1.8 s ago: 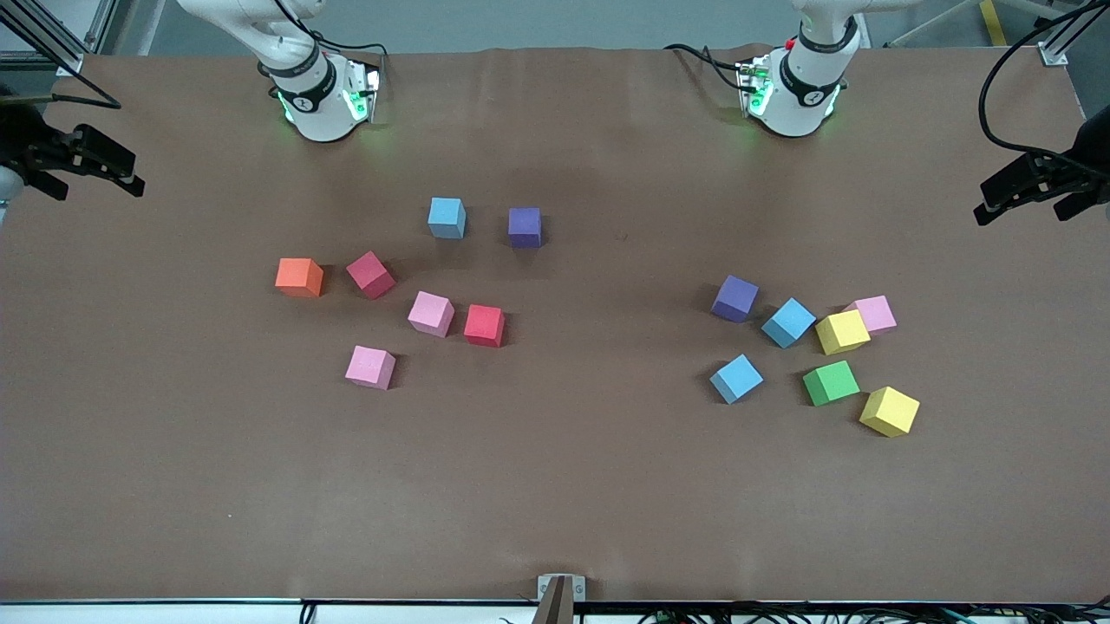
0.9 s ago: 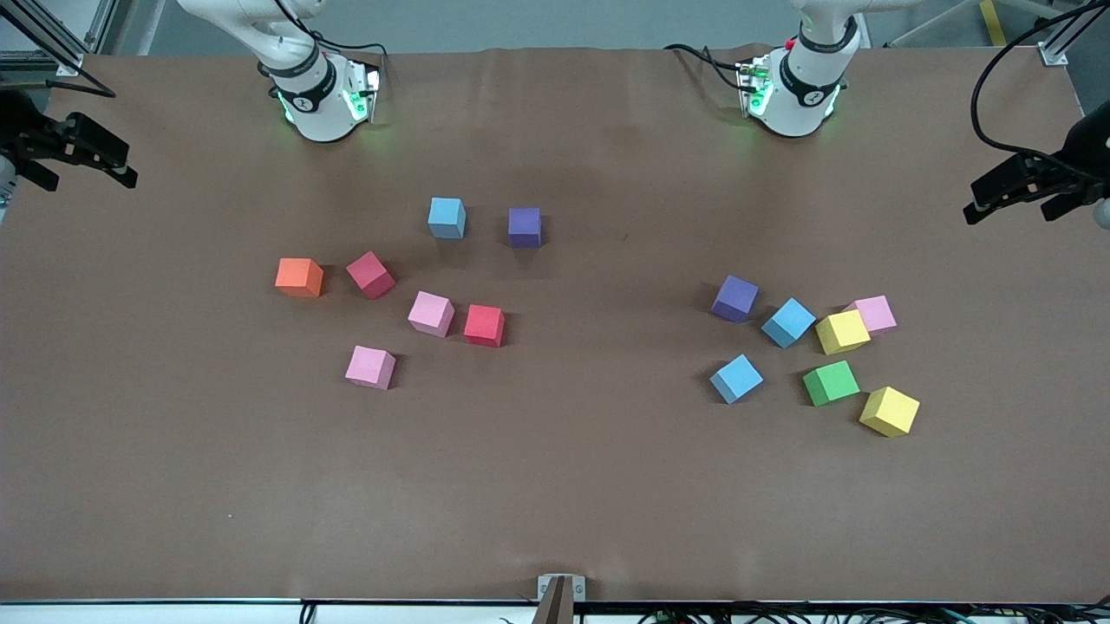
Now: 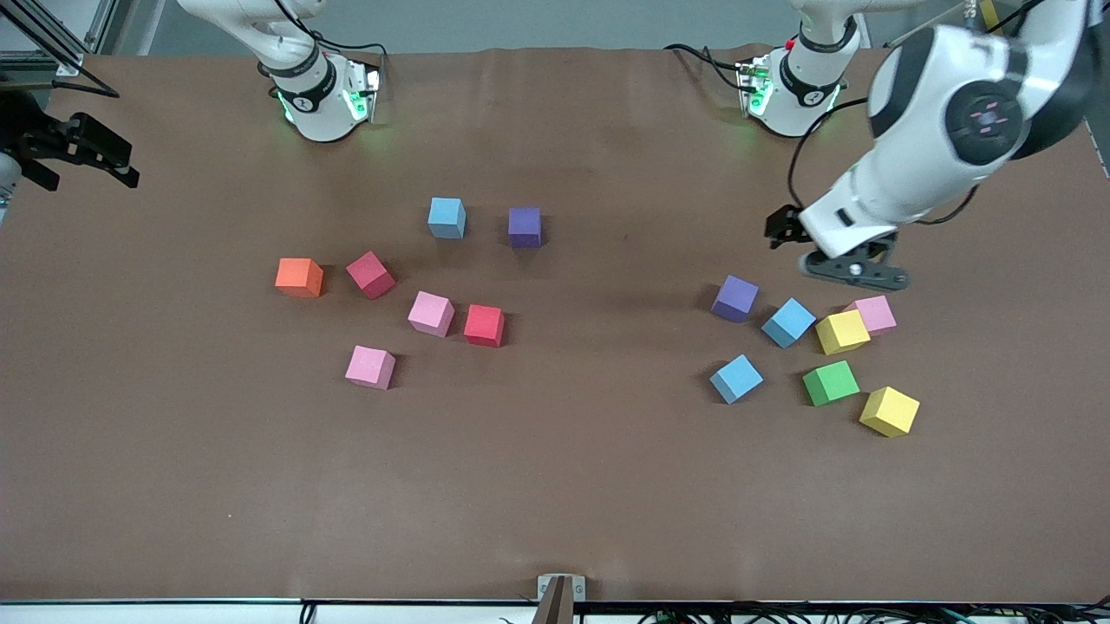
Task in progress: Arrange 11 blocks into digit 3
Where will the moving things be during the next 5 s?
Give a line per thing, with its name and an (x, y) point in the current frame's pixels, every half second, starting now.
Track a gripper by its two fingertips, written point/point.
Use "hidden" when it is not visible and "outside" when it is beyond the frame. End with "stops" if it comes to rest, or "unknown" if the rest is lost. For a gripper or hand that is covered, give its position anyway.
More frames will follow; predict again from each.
purple block: (734, 298) (734, 298) (734, 298) hidden hidden (734, 298) hidden hidden hidden hidden (568, 240)
robot's left gripper: (775, 245)/(832, 256) (733, 261)/(783, 275) (714, 288)/(757, 308) (709, 290)/(751, 310) (712, 291)/(753, 310) (717, 295)/(744, 305) (694, 290)/(722, 294) (629, 270)/(657, 269) (581, 252)/(608, 250) (561, 237)/(588, 236) (555, 238)/(581, 237)
robot's right gripper: (60, 184)/(134, 182) (61, 183)/(135, 182) (64, 183)/(137, 181) (63, 183)/(136, 181) (63, 183)/(136, 180) (63, 183)/(136, 180) (58, 182)/(132, 179) (52, 184)/(127, 181) (73, 224)/(143, 222) (103, 274)/(169, 275) (173, 256)/(224, 287)

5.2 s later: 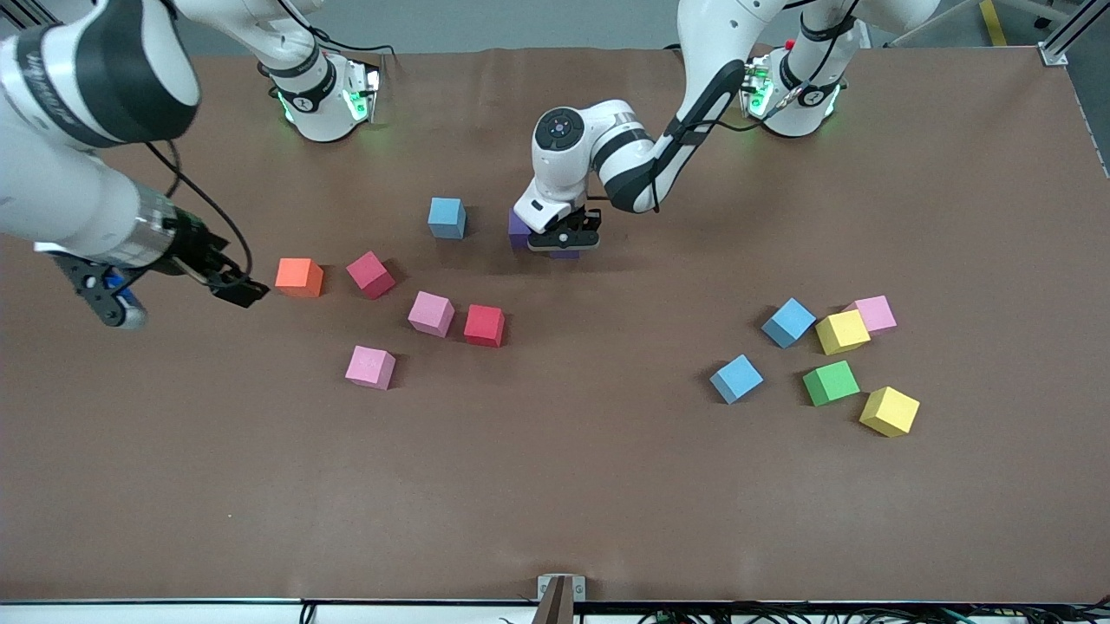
robot's left gripper: (551, 240)/(576, 239) (545, 242)/(570, 242) (544, 243)/(569, 242) (545, 242)/(570, 241) (545, 240)/(571, 238) (540, 238)/(578, 235) (546, 244)/(591, 240) (614, 316)/(660, 301) (703, 381)/(742, 353) (725, 402)/(761, 372) (727, 398)/(762, 370)
robot's right gripper: (228, 248)/(265, 292) (343, 233)/(360, 284) (379, 232)/(386, 282) (403, 216)/(407, 264) (434, 212)/(436, 257) (455, 202)/(457, 245) (473, 204)/(473, 246) (501, 198)/(499, 237) (515, 198)/(512, 237) (521, 208)/(518, 240) (521, 214)/(520, 238)

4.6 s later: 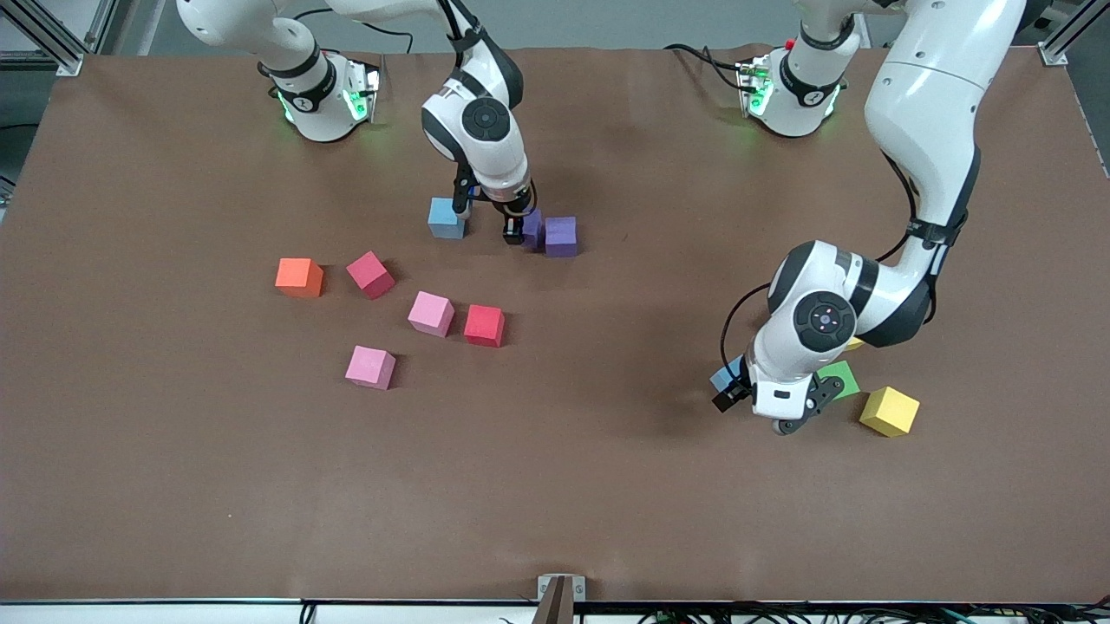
light blue block: (735, 378) (735, 378) (735, 378) (735, 378) (704, 347) (667, 309) (630, 271) (610, 252) (596, 241) stops
robot's left gripper: (725, 401)/(761, 371) (725, 398)/(761, 370) (729, 396)/(758, 373) (733, 395)/(753, 376) (729, 366)/(737, 339) (680, 324)/(678, 297) (637, 283)/(636, 257) (616, 262)/(614, 237) (603, 250)/(601, 226) stops

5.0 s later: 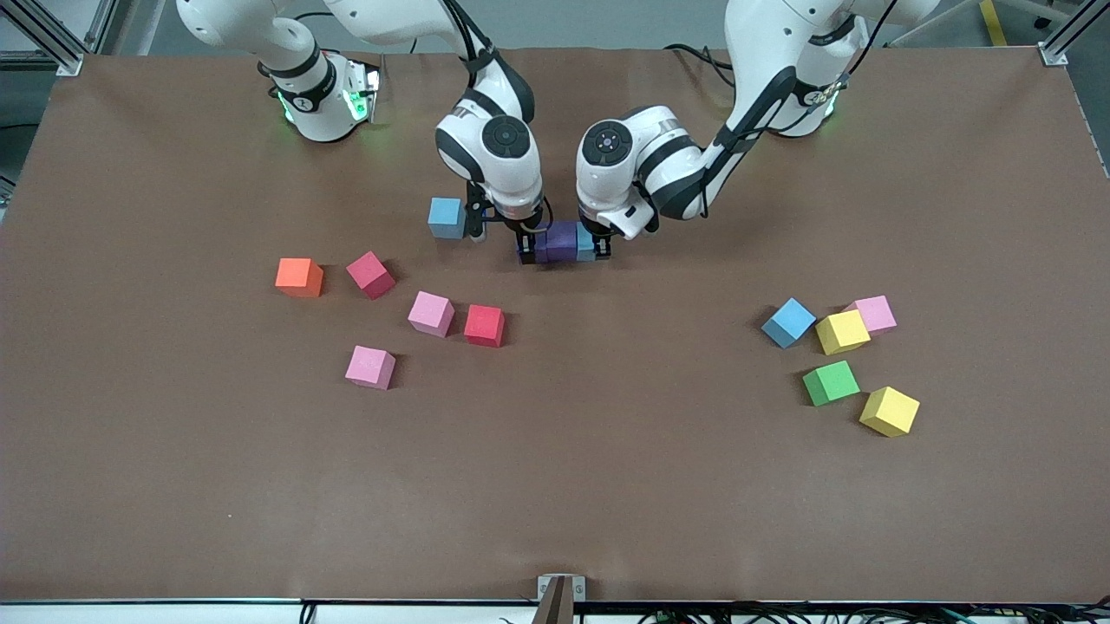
light blue block: (446, 217) (446, 217) (446, 217) (446, 217) (446, 217) (446, 217) (446, 217) (446, 217) (446, 219) (453, 226) (467, 236)
robot's left gripper: (599, 252)/(598, 228) (599, 257)/(596, 224) (606, 259)/(603, 219) (621, 272)/(619, 230) (664, 307)/(671, 261) (691, 316)/(715, 275) (717, 321)/(750, 283) (727, 322)/(762, 287) (756, 316)/(793, 283) (777, 316)/(814, 290) (783, 323)/(817, 296)
robot's right gripper: (526, 228)/(529, 259) (527, 227)/(531, 265) (522, 218)/(527, 257) (495, 207)/(505, 248) (448, 189)/(464, 228) (427, 200)/(434, 239) (441, 197)/(444, 234) (445, 199)/(448, 236) (441, 205)/(442, 240) (448, 217)/(450, 239) (456, 225)/(466, 247)

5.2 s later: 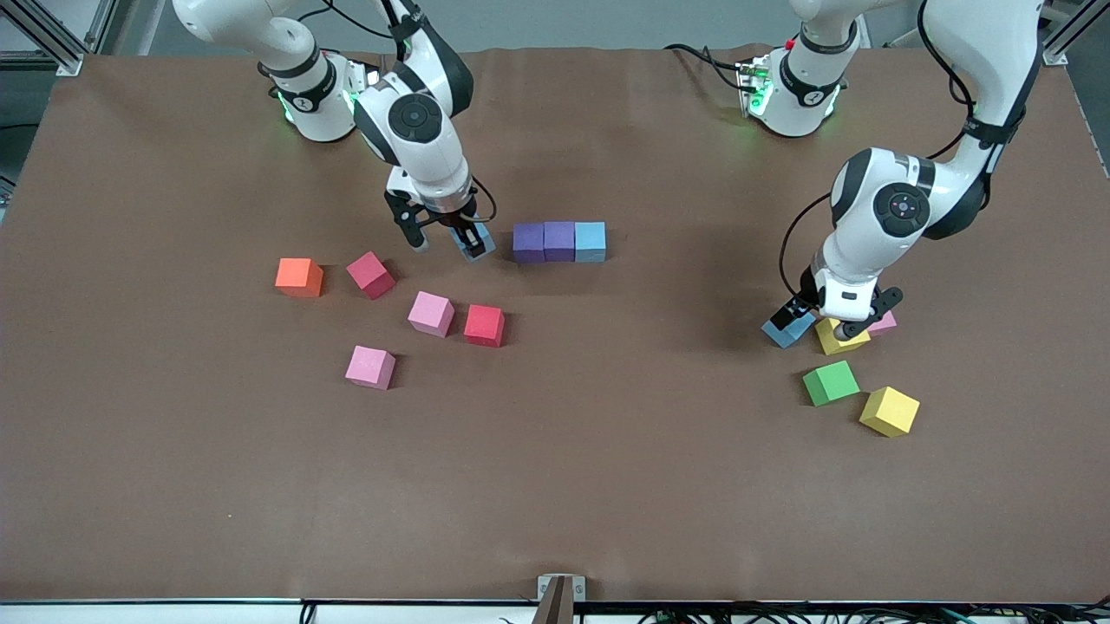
light blue block: (472, 239) (508, 271) (516, 281) (521, 287) (524, 284) hidden hidden hidden hidden hidden hidden
robot's left gripper: (779, 326)/(812, 300) (772, 335)/(804, 310) (774, 337)/(806, 311) (781, 346)/(813, 319) (777, 335)/(809, 309) (780, 334)/(812, 307) (775, 330)/(804, 308) (779, 334)/(800, 317) (793, 343)/(815, 325) (790, 346)/(812, 327) (782, 346)/(804, 327)
robot's right gripper: (464, 232)/(477, 253) (496, 263)/(520, 275) (501, 281)/(528, 283) (507, 291)/(533, 292) (511, 287)/(537, 288) (514, 285)/(539, 285) (513, 281)/(539, 281) stops

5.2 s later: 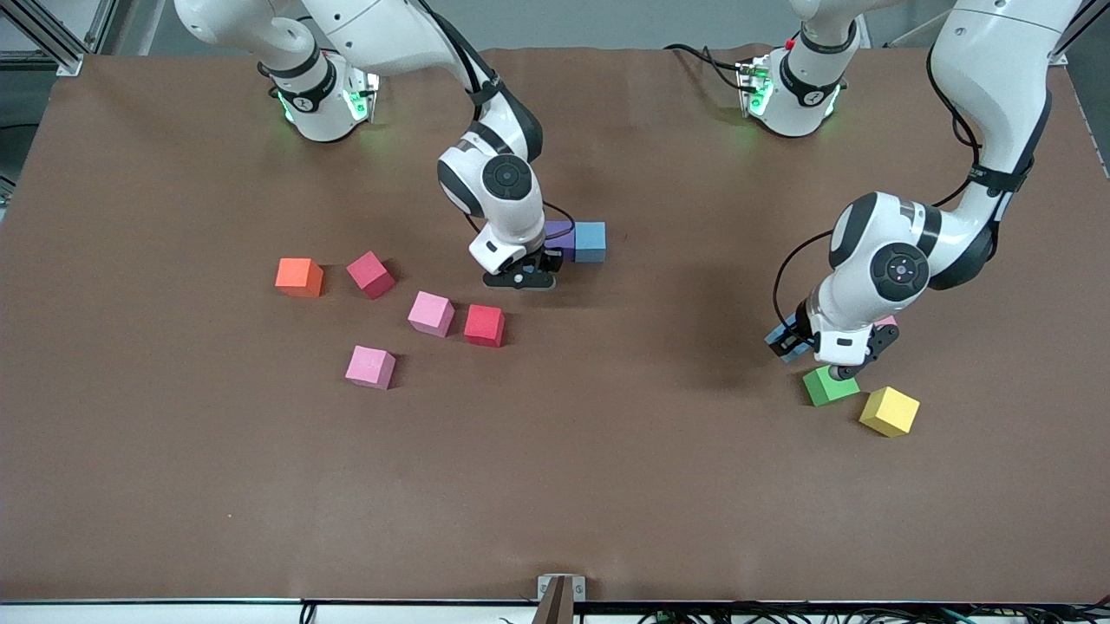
red block: (484, 324) (484, 324) (484, 324) (484, 324) (484, 324) (484, 324) (484, 324) (484, 324) (485, 324) (499, 319) (514, 306)
robot's right gripper: (517, 274)/(543, 275) (517, 274)/(542, 275) (512, 274)/(543, 275) (499, 273)/(542, 273) (495, 277)/(541, 279) (445, 301)/(492, 311) (460, 318)/(504, 326) (462, 324)/(506, 331) (466, 324)/(501, 330) (489, 318)/(515, 321) (507, 305)/(533, 306)

